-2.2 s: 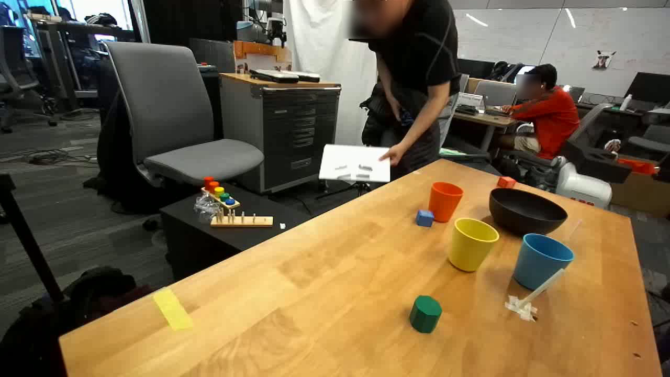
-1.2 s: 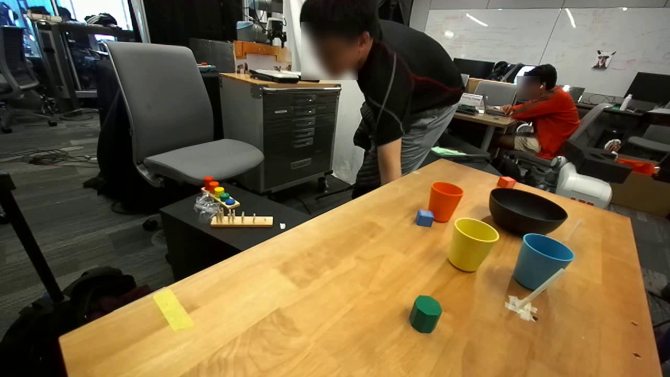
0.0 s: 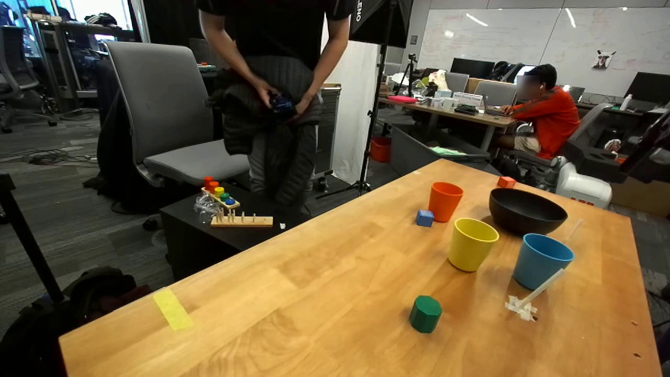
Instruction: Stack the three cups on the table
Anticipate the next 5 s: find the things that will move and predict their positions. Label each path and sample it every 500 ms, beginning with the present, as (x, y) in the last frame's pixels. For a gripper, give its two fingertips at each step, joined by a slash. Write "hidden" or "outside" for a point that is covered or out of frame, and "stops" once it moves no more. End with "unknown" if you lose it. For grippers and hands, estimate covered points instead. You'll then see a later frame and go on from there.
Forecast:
blue cup: (542, 262) (542, 262) (542, 262) (542, 262) (542, 262) (542, 262) (542, 262) (541, 262) (541, 255) (543, 238) (539, 223)
gripper: (625, 174)/(636, 181) (582, 189)/(578, 197) (562, 205)/(550, 215) (562, 219)/(548, 229) (554, 228)/(540, 241) (543, 246)/(529, 263) (541, 261)/(530, 275) (536, 269)/(533, 273) (535, 264)/(534, 265) (539, 254)/(538, 255) (536, 220)/(536, 221)

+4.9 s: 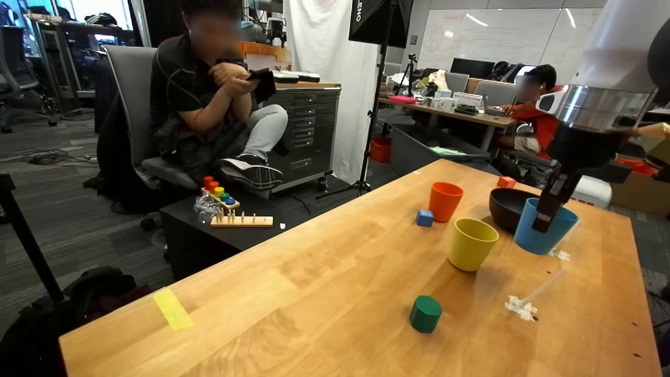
blue cup: (544, 226) (523, 213) (501, 199) (487, 207) (483, 224) (481, 235) stops
gripper: (539, 229)/(538, 230) (522, 199)/(521, 200) (495, 189)/(494, 190) (480, 206)/(479, 207) (477, 227)/(476, 228) (473, 234)/(472, 235) (476, 225)/(464, 236) (476, 204)/(455, 216) (476, 168)/(452, 172) (477, 158)/(450, 156) (467, 161)/(439, 157)

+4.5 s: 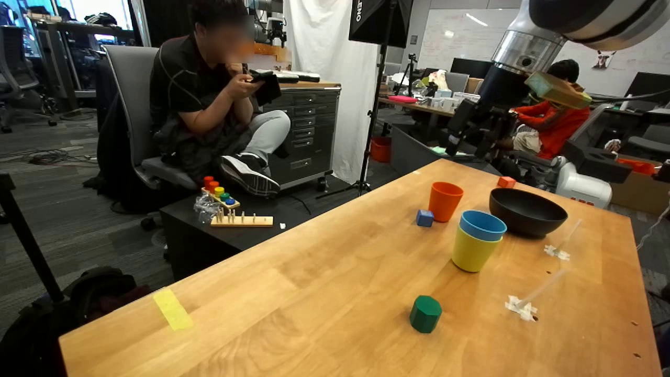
orange cup: (445, 201) (445, 201) (445, 201) (445, 201) (445, 201) (444, 201) (442, 201) (441, 200) (449, 191) (475, 174) (491, 172)
gripper: (477, 158)/(451, 156) (468, 161)/(440, 156) (452, 169)/(423, 165) (445, 176)/(416, 172) (447, 188)/(418, 184) (436, 196)/(424, 195) (433, 193)/(431, 193) (434, 190)/(433, 189) (439, 180)/(437, 180) (468, 164)/(466, 164) (498, 148)/(496, 148)

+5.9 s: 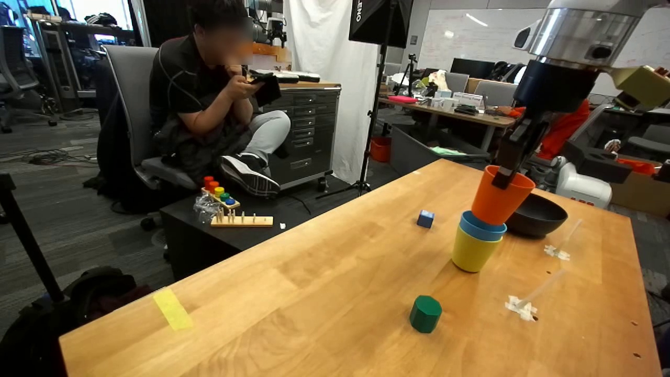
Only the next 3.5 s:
orange cup: (501, 195) (499, 199) (501, 203) (494, 211) (486, 219) (483, 225) stops
gripper: (500, 185)/(499, 186) (499, 189)/(497, 190) (499, 194)/(498, 195) (492, 201)/(490, 202) (484, 212)/(482, 213) (482, 215)/(478, 217) (486, 202)/(470, 211) (502, 174)/(487, 185)

